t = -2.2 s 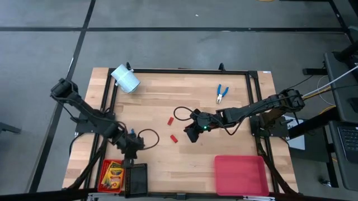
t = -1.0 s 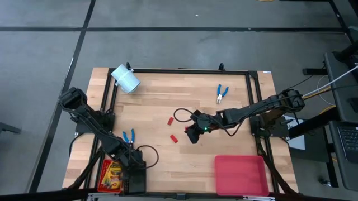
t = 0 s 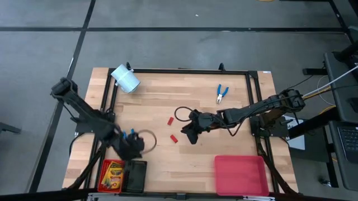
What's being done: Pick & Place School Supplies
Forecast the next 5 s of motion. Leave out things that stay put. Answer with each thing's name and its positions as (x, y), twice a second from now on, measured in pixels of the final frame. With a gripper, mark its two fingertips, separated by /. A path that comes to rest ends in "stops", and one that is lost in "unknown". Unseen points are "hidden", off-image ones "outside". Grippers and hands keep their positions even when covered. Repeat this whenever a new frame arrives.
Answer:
robot's left gripper: (142, 158)/(142, 158) (158, 129)/(158, 131) (167, 116)/(168, 121) (169, 122)/(172, 125) (170, 118)/(173, 120) stops
robot's right gripper: (181, 131)/(183, 128) (192, 120)/(194, 118) (204, 133)/(206, 130) (206, 127)/(208, 124) (209, 125)/(211, 123) stops

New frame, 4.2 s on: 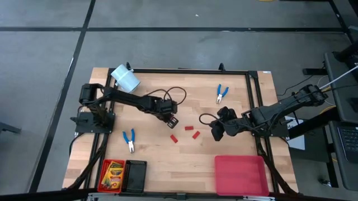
robot's left gripper: (170, 118)/(170, 118) (166, 120)/(166, 120) (172, 121)/(174, 123) (170, 118)/(173, 121) (168, 119)/(171, 123) (165, 114)/(168, 117) (163, 117)/(165, 119) (163, 120)/(163, 120) (163, 121)/(164, 122) stops

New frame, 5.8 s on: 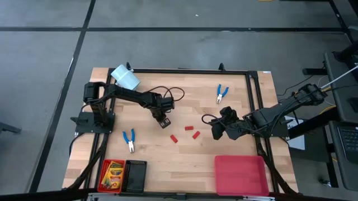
small red eraser: hidden hidden hidden hidden hidden (135, 147) (135, 164) (139, 170) stops
robot's left gripper: (162, 121)/(162, 121) (163, 122)/(164, 124) (163, 124)/(165, 126) (161, 123)/(162, 125) (161, 124)/(161, 124) (144, 138)/(144, 138) (133, 165)/(133, 166) (135, 166)/(135, 171) (154, 135)/(152, 141) (164, 133)/(160, 137) (173, 139)/(169, 142)
robot's right gripper: (209, 123)/(212, 121) (210, 124)/(212, 122) (210, 123)/(213, 121) (210, 123)/(213, 121) (210, 123)/(213, 121) (210, 123)/(213, 121) (210, 122)/(212, 120) (209, 123)/(211, 121) (207, 121)/(210, 120) (209, 118)/(211, 117) (211, 116)/(212, 115)

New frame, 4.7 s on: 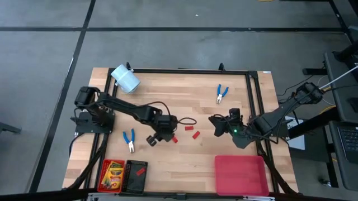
robot's left gripper: (170, 135)/(166, 139) (174, 139)/(170, 142) (175, 138)/(172, 142) (175, 139)/(172, 142) (177, 136)/(173, 140) (175, 137)/(174, 137) (175, 137)/(175, 137) (174, 139)/(173, 140) stops

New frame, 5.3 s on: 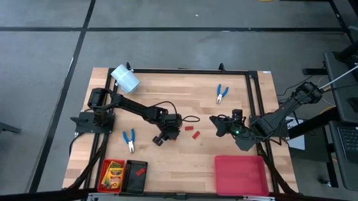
small red eraser: (173, 137) (173, 137) (173, 137) (173, 135) (165, 132) (136, 163) (136, 173) stops
robot's left gripper: (174, 136)/(171, 139) (174, 137)/(171, 140) (174, 136)/(172, 139) (174, 135)/(172, 138) (166, 134)/(166, 134) (136, 161)/(136, 162) (135, 172)/(133, 175) (146, 142)/(142, 149) (153, 112)/(154, 119) (151, 106)/(154, 112) (152, 104)/(156, 110)
robot's right gripper: (210, 117)/(212, 117) (210, 117)/(212, 117) (210, 117)/(212, 117) (210, 117)/(212, 117) (210, 117)/(212, 117) (211, 117)/(213, 116) (211, 117)/(212, 116) (205, 131)/(206, 129) (205, 148)/(205, 145) (198, 139)/(196, 136) (195, 133)/(194, 130)

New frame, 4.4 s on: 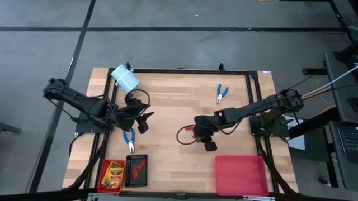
robot's right gripper: (197, 142)/(196, 139) (196, 133)/(195, 129) (195, 136)/(194, 132) (198, 136)/(197, 133) (200, 138)/(200, 135) (201, 141)/(200, 137) (200, 137)/(199, 134) (197, 135)/(196, 132) (196, 135)/(195, 133) (193, 139)/(193, 137) (180, 139)/(180, 137)

